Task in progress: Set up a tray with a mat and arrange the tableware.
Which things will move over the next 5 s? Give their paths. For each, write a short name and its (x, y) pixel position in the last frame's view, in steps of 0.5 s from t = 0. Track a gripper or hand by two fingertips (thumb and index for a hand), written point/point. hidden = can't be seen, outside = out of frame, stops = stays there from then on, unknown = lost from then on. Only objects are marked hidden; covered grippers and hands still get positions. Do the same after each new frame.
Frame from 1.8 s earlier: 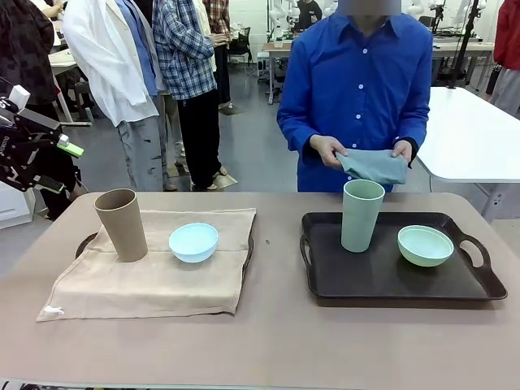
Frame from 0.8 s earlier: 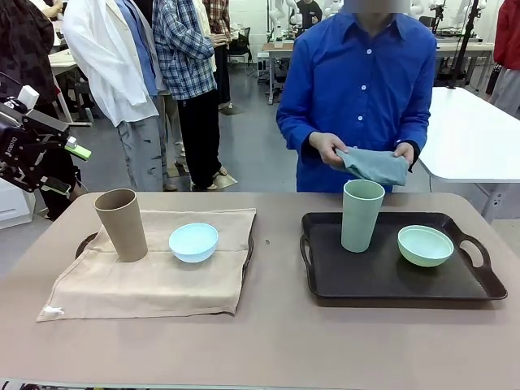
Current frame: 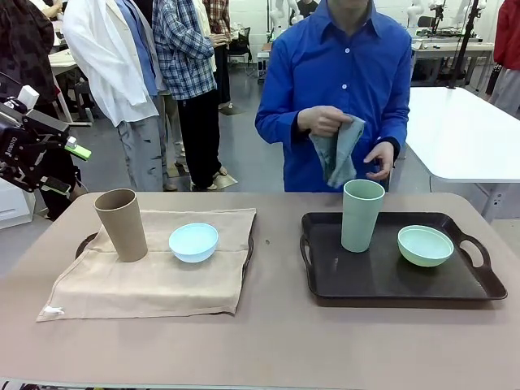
teal cloth mat: (337, 148) (345, 136) (336, 144) (351, 144) (366, 144) (367, 144) (359, 144) (354, 144) (359, 143) (353, 135) (337, 139)
hand on the left: (352, 120)/(344, 123) (351, 113)/(362, 111) (339, 119)/(344, 119) (346, 115)/(350, 122) (353, 111)/(357, 125) (351, 111)/(357, 126) (342, 114)/(352, 125) (330, 117)/(341, 125) (307, 122)/(305, 130) (307, 95)/(304, 102) (323, 79)/(323, 82)
hand on the right: (365, 160)/(368, 175) (360, 137)/(358, 144) (364, 128)/(366, 132) (362, 122)/(365, 128) (361, 117)/(365, 124) (363, 114)/(365, 121) (368, 113)/(366, 120) (377, 113)/(374, 120) (405, 114)/(412, 121) (409, 121)/(408, 130) (379, 154)/(379, 162)
robot's left gripper: (87, 159)/(68, 189) (88, 158)/(69, 188) (135, 118)/(112, 137) (197, 155)/(176, 142) (238, 157)/(218, 132) (233, 161)/(214, 135) (294, 160)/(286, 134) (300, 175)/(309, 151) (317, 181)/(318, 157) (319, 183)/(320, 159) (320, 192)/(315, 172)
robot's right gripper: outside outside outside outside outside/(490, 199) outside/(493, 203) (516, 214)/(465, 204) (487, 219)/(442, 209) (473, 219)/(431, 211) (474, 221)/(432, 213) (479, 244)/(435, 236)

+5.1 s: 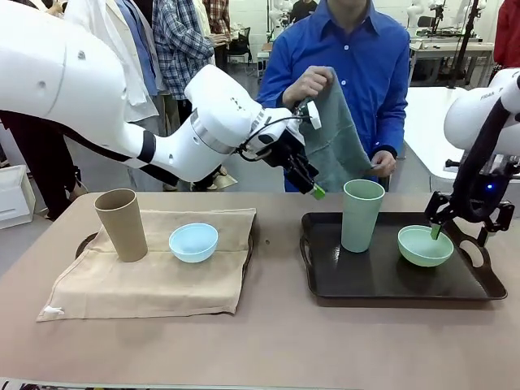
tall green cup: (362, 215) (362, 215) (362, 215) (362, 215) (363, 216) (364, 218) (365, 218) (368, 204) (371, 180) (375, 156) (368, 150)
light green bowl: (425, 245) (425, 245) (425, 245) (425, 245) (425, 245) (425, 245) (425, 245) (428, 238) (434, 227) (440, 215) (449, 205)
teal cloth mat: (335, 140) (336, 142) (357, 146) (364, 148) (340, 138) (340, 140) (346, 148) (346, 152) (347, 156) (349, 159) (345, 161)
hand on the left: (329, 76)/(332, 78) (354, 87)/(358, 90) (353, 108)/(354, 111) (341, 105)/(338, 113) (342, 97)/(333, 104) (347, 92)/(341, 102) (352, 99)/(352, 108) (342, 110)/(343, 117) (323, 120)/(323, 127) (303, 129)/(304, 137) (285, 130)/(284, 138)
hand on the right: (372, 162)/(370, 170) (362, 118)/(355, 126) (358, 99)/(360, 105) (378, 107)/(375, 112) (357, 96)/(353, 103) (354, 99)/(351, 106) (358, 105)/(358, 114) (368, 110)/(369, 120) (383, 115)/(383, 126) (399, 120)/(398, 132) (412, 115)/(408, 127)
robot's left gripper: (322, 196)/(317, 176) (329, 215)/(324, 197) (340, 224)/(336, 208) (349, 225)/(347, 207) (351, 232)/(350, 213) (359, 236)/(359, 217) (367, 231)/(366, 227) (365, 232)/(365, 224) (365, 235)/(364, 218) (376, 182)/(375, 164) (364, 174)/(363, 152)
robot's right gripper: (478, 245)/(435, 238) (471, 246)/(429, 241) (472, 247)/(430, 242) (472, 248)/(429, 242) (470, 249)/(428, 243) (467, 247)/(426, 242) (450, 250)/(437, 248) (447, 250)/(440, 250) (444, 246)/(443, 246) (454, 225)/(452, 224) (481, 208)/(478, 207)

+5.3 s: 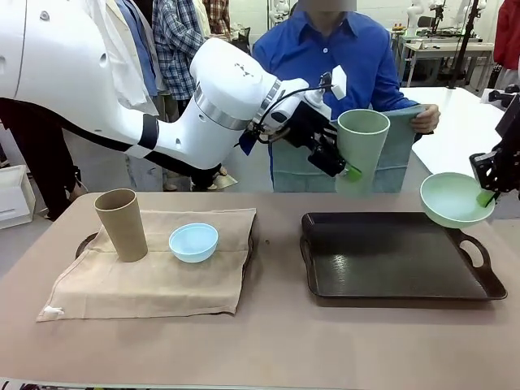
light green bowl: (457, 200) (464, 186) (463, 187) (463, 188) (463, 187) (463, 187) (463, 188) (463, 188) (463, 188) (463, 190) (462, 193)
teal cloth mat: (341, 161) (346, 119) (361, 134) (375, 160) (390, 209) (403, 243) (403, 272) stops
hand on the left: (274, 127)/(272, 135) (275, 60)/(281, 75) (286, 87)/(290, 99) (296, 127)/(298, 137) (301, 194)/(305, 208) (310, 242)/(312, 259) (310, 262)/(307, 280) (307, 210)/(298, 221) (296, 191)/(292, 197) (291, 189)/(288, 195) (289, 191)/(284, 199)
hand on the right: (419, 109)/(413, 119) (433, 57)/(428, 67) (452, 80)/(446, 92) (472, 120)/(465, 132) (492, 195)/(492, 209) (508, 236)/(515, 253) (495, 251)/(501, 266) (448, 203)/(453, 213) (433, 186)/(438, 197) (418, 186)/(423, 197) (403, 191)/(407, 200)
robot's right gripper: (485, 203)/(483, 203) (494, 191)/(491, 190) stops

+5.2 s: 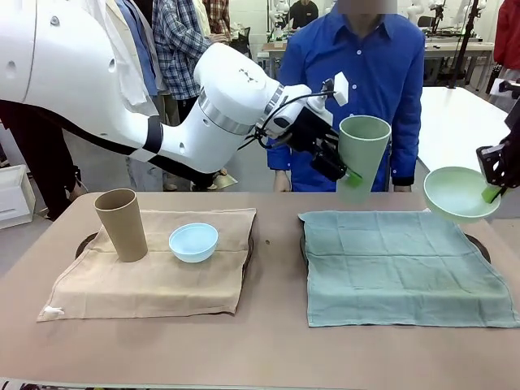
tall green cup: (362, 159) (362, 200) (359, 209) (358, 214) (358, 220) (358, 223) (360, 225) stops
light green bowl: (461, 194) (445, 224) (437, 236) (435, 242) (433, 247) (430, 251) (426, 254) stops
hand on the left: (288, 192)/(283, 200) outside outside outside outside outside outside outside outside (271, 190)/(267, 199) (271, 190)/(267, 199)
hand on the right: (396, 193)/(401, 202) (396, 193)/(400, 202) (385, 192)/(389, 201) (376, 191)/(379, 200) (367, 190)/(370, 199) stops
robot's left gripper: (358, 183)/(357, 162) (360, 221)/(360, 201) (358, 228)/(358, 209) (357, 229)/(357, 210) (357, 235)/(357, 217) (357, 247)/(360, 227) (352, 248)/(357, 225) (330, 248)/(332, 228) (290, 231)/(281, 216) (247, 195)/(223, 180) (235, 190)/(208, 176)
robot's right gripper: (490, 201)/(488, 200) (470, 230)/(468, 230) (458, 247)/(456, 246) (461, 245)/(459, 244) (458, 251)/(456, 251) (456, 263)/(435, 259) (460, 260)/(438, 256) (490, 243)/(448, 236) (506, 238)/(461, 233) (499, 220)/(452, 218) (503, 214)/(455, 213)

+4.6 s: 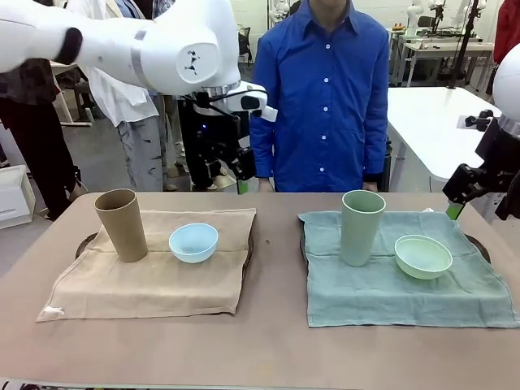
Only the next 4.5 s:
hand on the left: (271, 190)/(267, 199) (271, 190)/(267, 199) (270, 190)/(266, 199) (266, 191)/(262, 200) (258, 191)/(253, 200) (258, 191)/(253, 200) (275, 191)/(271, 200) (288, 190)/(283, 200) stops
hand on the right: (364, 188)/(368, 199) (363, 188)/(367, 199) (362, 188)/(366, 198) (358, 188)/(362, 198) (349, 188)/(353, 198) (352, 188)/(356, 198) (370, 193)/(374, 202) (382, 195)/(386, 204) stops
robot's left gripper: (240, 192)/(215, 177) (237, 192)/(210, 178) (239, 192)/(212, 177) (239, 191)/(212, 177) (206, 174)/(175, 168) (138, 154)/(110, 163) (99, 125)/(88, 153) (55, 130)/(57, 167) (57, 126)/(63, 165) (61, 126)/(66, 165)
robot's right gripper: (499, 216)/(453, 216) (502, 215)/(455, 214) (502, 215)/(454, 214) (502, 215)/(455, 214) (502, 213)/(455, 211) (515, 188)/(477, 169) outside outside outside outside

